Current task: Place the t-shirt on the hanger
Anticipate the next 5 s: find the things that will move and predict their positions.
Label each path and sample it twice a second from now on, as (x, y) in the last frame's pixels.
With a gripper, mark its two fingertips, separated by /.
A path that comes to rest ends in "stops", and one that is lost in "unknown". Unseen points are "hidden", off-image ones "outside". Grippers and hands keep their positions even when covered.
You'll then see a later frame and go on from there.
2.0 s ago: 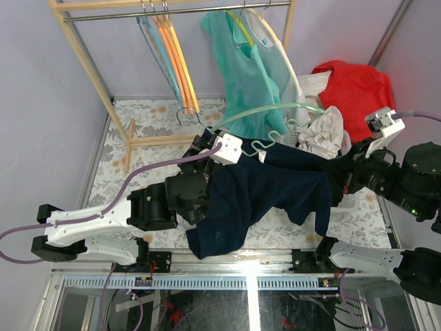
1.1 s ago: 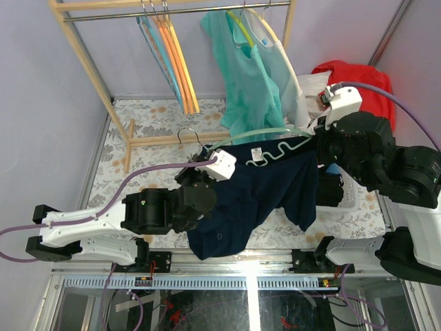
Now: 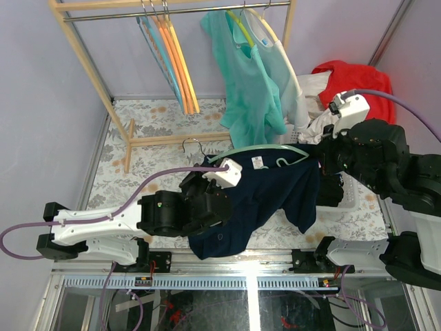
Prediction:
navy t-shirt: (248, 193) (244, 193) (238, 192) (238, 189) (237, 186) (239, 181) (241, 180) (243, 183) (245, 187) (250, 194) (257, 199)
mint green hanger: (238, 164) (236, 164) (233, 163) (233, 160) (232, 158) (227, 157) (224, 157) (227, 160) (231, 164) (236, 170) (248, 175)
robot's left gripper: (199, 165)/(199, 165) (200, 164)/(200, 165) (194, 157)/(195, 157) (195, 151)/(196, 152) (196, 150)/(197, 151) (185, 149)/(186, 150) (186, 149)/(186, 150) (191, 152)/(192, 153) (197, 156)/(197, 156) (202, 158)/(202, 159) (205, 153)/(209, 157)
robot's right gripper: (313, 146)/(313, 146) (288, 140)/(288, 140) (265, 147)/(265, 147) (262, 152)/(263, 150) (256, 156)/(259, 151) (237, 163)/(244, 149) (266, 166)/(272, 144) (257, 144)/(268, 125) (248, 157)/(258, 140) (251, 161)/(252, 159) (272, 171)/(273, 168)

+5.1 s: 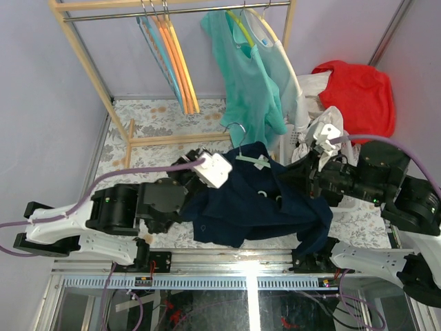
navy t-shirt: (258, 200) (278, 195) (289, 194) (291, 194) (291, 193) (292, 193) (291, 192) (283, 186) (270, 177) (260, 167) (258, 176)
mint green hanger: (249, 175) (280, 171) (293, 170) (294, 170) (296, 169) (296, 168) (295, 168) (293, 166) (291, 157) (291, 144) (280, 148)
robot's left gripper: (202, 150)/(208, 155) (191, 155)/(199, 162) (198, 180)/(213, 195) (205, 172)/(212, 178) (201, 156)/(204, 158) (192, 155)/(205, 163) (202, 171)/(212, 179) (192, 145)/(192, 145) (148, 110)/(148, 110) (133, 107)/(133, 107) (127, 120)/(137, 120)
robot's right gripper: (275, 172)/(277, 169) (304, 168)/(306, 166) (326, 169)/(328, 166) (328, 170)/(330, 167) (331, 169)/(333, 167) (333, 168)/(335, 165) (332, 168)/(334, 165) (332, 168)/(334, 165) (331, 162)/(333, 159) (335, 152)/(337, 149) (320, 154)/(322, 151)

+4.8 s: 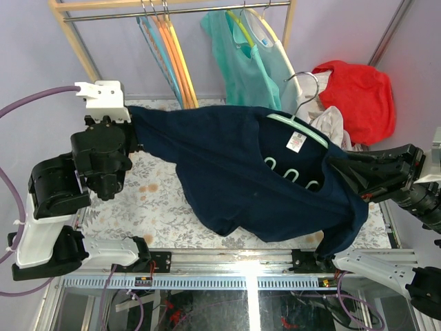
navy t-shirt: (256, 170) (261, 188) (263, 201) (262, 207) (264, 202) (270, 186) (274, 161) (237, 137) (224, 120) (219, 113) (218, 113)
mint green hanger: (286, 143) (269, 158) (258, 171) (255, 177) (260, 172) (270, 148) (272, 107) (225, 72) (214, 51) (211, 41) (206, 43)
robot's left gripper: (127, 115)/(130, 115) (126, 123)/(142, 125) (189, 133)/(209, 150) (204, 141)/(222, 162) (201, 129)/(221, 149) (131, 103)/(156, 114) (140, 108)/(166, 118) (134, 115)/(158, 125) (131, 117)/(155, 126) stops
robot's right gripper: (325, 151)/(327, 148) (311, 160)/(313, 157) (293, 169)/(295, 166) (290, 175)/(291, 171) (299, 171)/(301, 167) (322, 155)/(325, 152) (304, 111)/(307, 108) (245, 74)/(249, 73) (221, 49)/(224, 48) (233, 41)/(236, 40) (216, 46)/(219, 44)

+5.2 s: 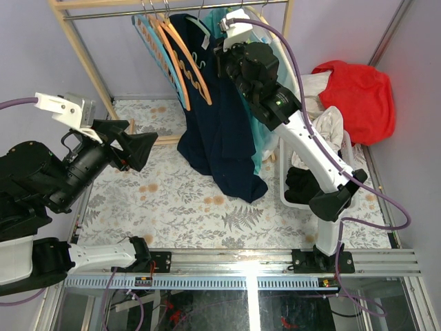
robot's left gripper: (133, 119)/(158, 128) (136, 121)/(160, 130) (144, 122)/(168, 131) (158, 133)/(182, 142) (168, 157)/(196, 165) (173, 169)/(199, 174) (173, 173)/(199, 176) (176, 171)/(202, 174) (169, 171)/(195, 175) stops
robot's right gripper: (214, 48)/(217, 46) (214, 47)/(224, 43) (236, 41)/(252, 35) (262, 111)/(279, 103) (279, 155)/(302, 147) (280, 179)/(304, 173) (283, 185)/(307, 180) (284, 182)/(308, 178) (291, 182)/(316, 180) (289, 180)/(314, 179) (291, 185)/(316, 186)

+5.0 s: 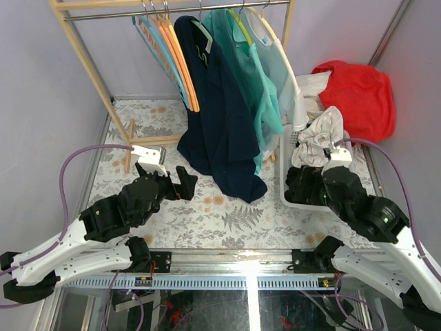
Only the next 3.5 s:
robot's left gripper: (172, 172)/(198, 176) (167, 171)/(193, 175) (170, 171)/(196, 176) (173, 174)/(198, 181) (175, 179)/(199, 186) (172, 177)/(196, 183) (172, 177)/(197, 183) (176, 167)/(202, 173)
robot's right gripper: (290, 184)/(315, 185) (299, 187)/(325, 188) (302, 187)/(327, 188) (306, 186)/(331, 189) (304, 186)/(330, 188) (302, 187)/(327, 188) (301, 186)/(326, 188) (291, 182)/(316, 182)

